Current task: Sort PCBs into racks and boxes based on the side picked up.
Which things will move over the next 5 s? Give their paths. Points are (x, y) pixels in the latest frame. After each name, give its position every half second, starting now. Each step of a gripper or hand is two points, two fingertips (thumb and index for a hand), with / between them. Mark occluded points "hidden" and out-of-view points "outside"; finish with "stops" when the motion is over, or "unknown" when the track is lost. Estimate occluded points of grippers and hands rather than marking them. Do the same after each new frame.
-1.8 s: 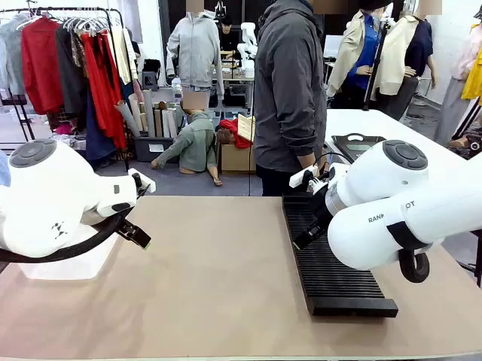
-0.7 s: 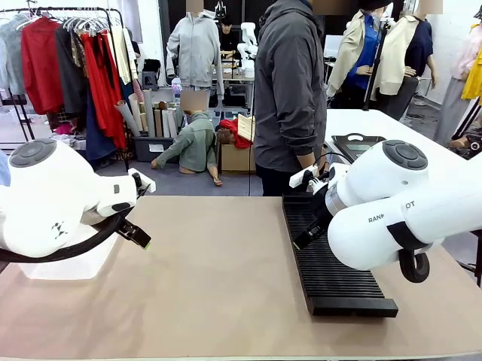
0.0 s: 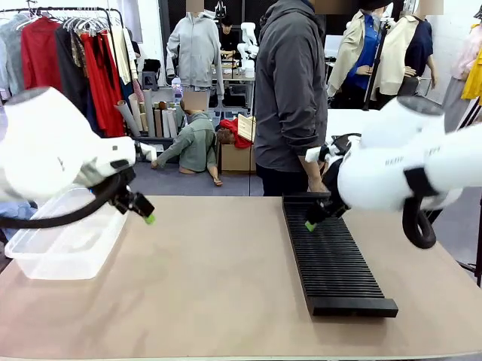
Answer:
black tray: (373, 151) (373, 151) (373, 151) (368, 142) (329, 150) (280, 156) (226, 162) (210, 169) (213, 175) (217, 178) (217, 177)
green circuit board: hidden hidden hidden (371, 147) (316, 152) (259, 157) (208, 161) (194, 168) (199, 172) (205, 170) (202, 170)
green circuit board: hidden hidden hidden (362, 138) (330, 147) (290, 155) (244, 161) (230, 169) (233, 173) stops
hand on the left: (328, 190)/(322, 199) (339, 156)/(339, 167) (377, 147)/(384, 154) (371, 146)/(379, 153) (300, 146)/(303, 158) (233, 147)/(231, 161) (186, 149)/(178, 161) (197, 155)/(178, 162) (203, 164)/(185, 168) (200, 162)/(191, 164) (200, 160)/(196, 159)
hand on the right: outside (329, 138)/(333, 134) (352, 130)/(356, 122) (348, 125)/(349, 115) (339, 135)/(347, 135) (314, 145)/(323, 152) (272, 155)/(277, 165) (258, 167)/(264, 174) (256, 170)/(267, 179) (257, 172)/(269, 180) (256, 168)/(268, 176)
robot's left gripper: (151, 225)/(128, 214) (153, 181)/(128, 183) (112, 122)/(102, 147) (55, 118)/(55, 149) (36, 128)/(41, 158) stops
robot's right gripper: (334, 217)/(308, 227) (336, 183)/(313, 177) (360, 167)/(358, 144) (395, 162)/(405, 133) (396, 166)/(408, 137) stops

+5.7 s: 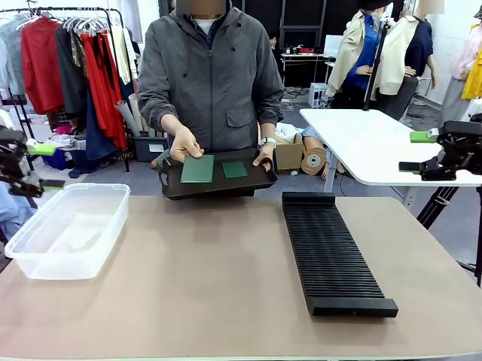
black tray: (218, 174) (216, 176) (217, 177) (221, 180) stops
green circuit board: (197, 169) (195, 172) (194, 177) (198, 180) (199, 183) (198, 188) (200, 193) (201, 195) (200, 196) (198, 195) (196, 194)
green circuit board: (234, 169) (234, 172) (234, 173) (240, 177) stops
hand on the left: (200, 156)/(203, 152) (198, 160)/(201, 154) (195, 163)/(198, 158) (200, 167)/(203, 162) (202, 171)/(204, 165) (202, 174)/(204, 169) (203, 178)/(206, 172) (203, 180)/(206, 174) (202, 182)/(204, 176) (201, 182)/(203, 175) (199, 180)/(200, 173)
hand on the right: (255, 164)/(267, 170) (254, 166)/(267, 172) (255, 168)/(268, 173) (260, 171)/(273, 180) (264, 174)/(277, 181) (266, 175)/(279, 183) (267, 177)/(279, 185) (266, 177)/(278, 186) stops
robot's left gripper: (52, 150)/(63, 180) (87, 177)/(95, 205) (116, 169)/(123, 196) (150, 178)/(155, 204) (169, 185)/(174, 209) (181, 183)/(184, 206) (199, 182)/(199, 205) (201, 179)/(200, 202) (201, 185)/(201, 202) (201, 191)/(201, 196) (198, 193)/(198, 194)

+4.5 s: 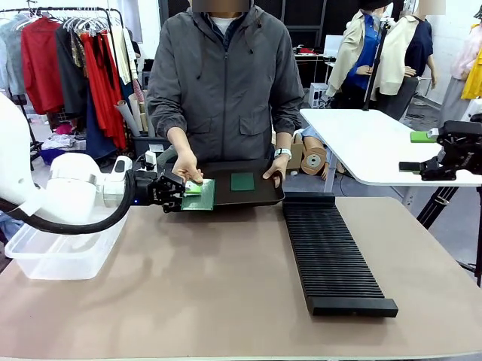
black tray: (224, 184) (223, 183) (222, 182) (219, 181) (215, 180) (215, 178) (219, 178) (220, 178) (222, 178) (228, 176) (227, 177)
green circuit board: (198, 195) (196, 194) (195, 194) (196, 194) (196, 194) (196, 194) (195, 193) (184, 185) (158, 178) (126, 176) (109, 188)
green circuit board: (242, 181) (241, 180) (240, 179) (238, 178) (235, 177) (234, 176) (237, 176) (238, 176) (242, 175) (247, 175) (247, 175)
hand on the left: (201, 182)/(203, 175) (199, 180)/(200, 173) (197, 180)/(200, 174) (185, 179)/(180, 177) (171, 176)/(164, 178) (165, 173)/(158, 178) (168, 172)/(158, 178) (170, 171)/(161, 177) (174, 173)/(169, 180) (179, 172)/(176, 179) (178, 173)/(175, 179)
hand on the right: (264, 177)/(276, 185) (263, 175)/(276, 183) (262, 174)/(275, 183) (259, 173)/(272, 182) (256, 173)/(268, 181) (255, 172)/(268, 179) (257, 172)/(270, 180) (258, 172)/(271, 180) (263, 172)/(275, 180) (268, 172)/(280, 179) (268, 172)/(280, 179)
robot's left gripper: (201, 191)/(201, 196) (198, 193)/(198, 194) (197, 194)/(197, 194) (198, 194)/(198, 195) (198, 194)/(198, 195) (198, 194)/(198, 195) (198, 194)/(198, 195) (189, 183)/(189, 183) (163, 176)/(163, 176) (131, 176)/(131, 177) (103, 181)/(102, 181)

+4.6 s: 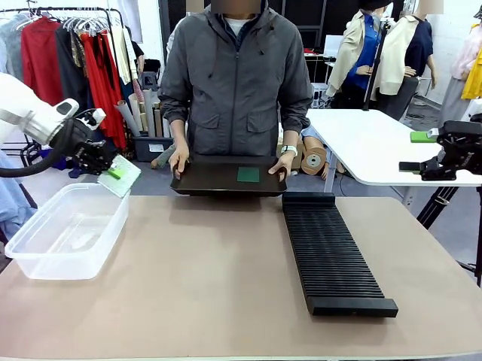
black tray: (229, 176) (227, 177) (225, 178) (223, 178) (224, 178) (224, 178) (223, 177) (222, 177) stops
green circuit board: (119, 176) (107, 191) (94, 206) (85, 219) (87, 226) (87, 231) (84, 232) (84, 238) stops
hand on the right: (270, 172)/(282, 179) (267, 173)/(280, 180) (265, 173)/(277, 180) (264, 173)/(276, 180) (264, 173)/(276, 180) (265, 172)/(278, 179) (266, 166)/(285, 171) (240, 169)/(261, 175) (240, 170)/(257, 172) (243, 164)/(257, 167) (240, 158)/(253, 162)
robot's left gripper: (125, 177)/(124, 177) (98, 184)/(97, 184) (91, 199)/(90, 199) (87, 221)/(86, 221) (90, 227)/(89, 227) (96, 226)/(86, 229) (100, 216)/(79, 224) (97, 200)/(74, 202) (97, 200)/(72, 202) (100, 199)/(75, 202) (111, 163)/(93, 181)

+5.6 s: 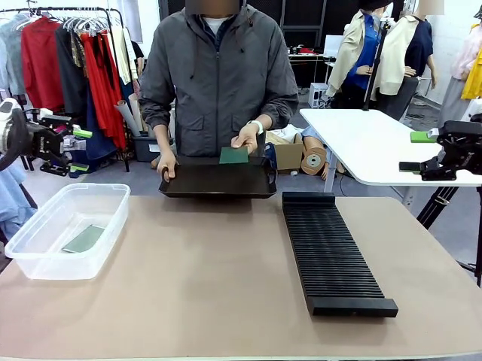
black tray: (218, 178) (213, 178) (209, 176) (208, 176) (211, 177) (212, 179) (212, 181) stops
green circuit board: (233, 155) (226, 159) (218, 163) (217, 163) (219, 163) (218, 166) (216, 171) (214, 173) (211, 174) stops
hand on the left: (172, 177)/(167, 181) (168, 177)/(163, 181) (164, 176)/(159, 180) (163, 176)/(158, 180) (165, 176)/(160, 181) (166, 178)/(161, 182) (166, 180)/(161, 184) (165, 179)/(160, 184) (164, 179)/(159, 184) (163, 178)/(158, 183) (163, 174)/(158, 180)
hand on the right: (233, 146)/(246, 153) (225, 148)/(237, 154) (217, 150)/(229, 155) (217, 150)/(229, 154) (219, 149)/(231, 154) (219, 152)/(231, 157) (218, 157)/(230, 161) (216, 158)/(228, 162) (214, 159)/(226, 163) stops
robot's left gripper: (92, 138)/(89, 167) (84, 131)/(84, 162) (83, 132)/(84, 163) (83, 132)/(84, 163) (91, 137)/(92, 168) (106, 145)/(111, 176) (133, 159)/(138, 187) (154, 158)/(160, 184) (172, 163)/(179, 187) (188, 171)/(193, 192) (202, 168)/(205, 188)

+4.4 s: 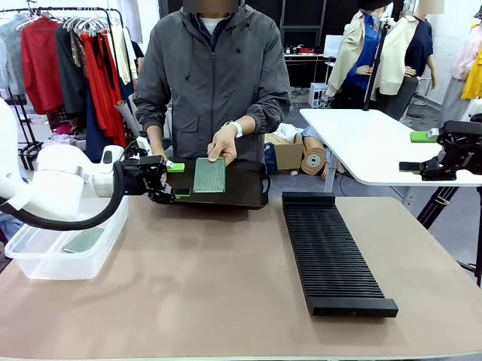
hand on the left: (163, 179)/(158, 183) (163, 175)/(158, 180) (163, 171)/(157, 178) (164, 171)/(158, 178) (164, 171)/(159, 178) (164, 171)/(159, 178) (164, 171)/(159, 178) (164, 171)/(159, 178) (161, 171)/(156, 178) (158, 171)/(153, 177) (157, 170)/(152, 176)
hand on the right: (212, 159)/(224, 164) (212, 161)/(225, 165) (212, 162)/(225, 166) (213, 162)/(226, 167) (214, 162)/(227, 165) (214, 161)/(227, 165) (214, 161)/(227, 165) (214, 161)/(227, 165) (243, 166)/(250, 176) (267, 172)/(266, 184) (269, 175)/(260, 182)
robot's left gripper: (184, 170)/(190, 191) (201, 169)/(204, 190) (203, 167)/(206, 186) (207, 168)/(210, 183) (211, 174)/(212, 179) stops

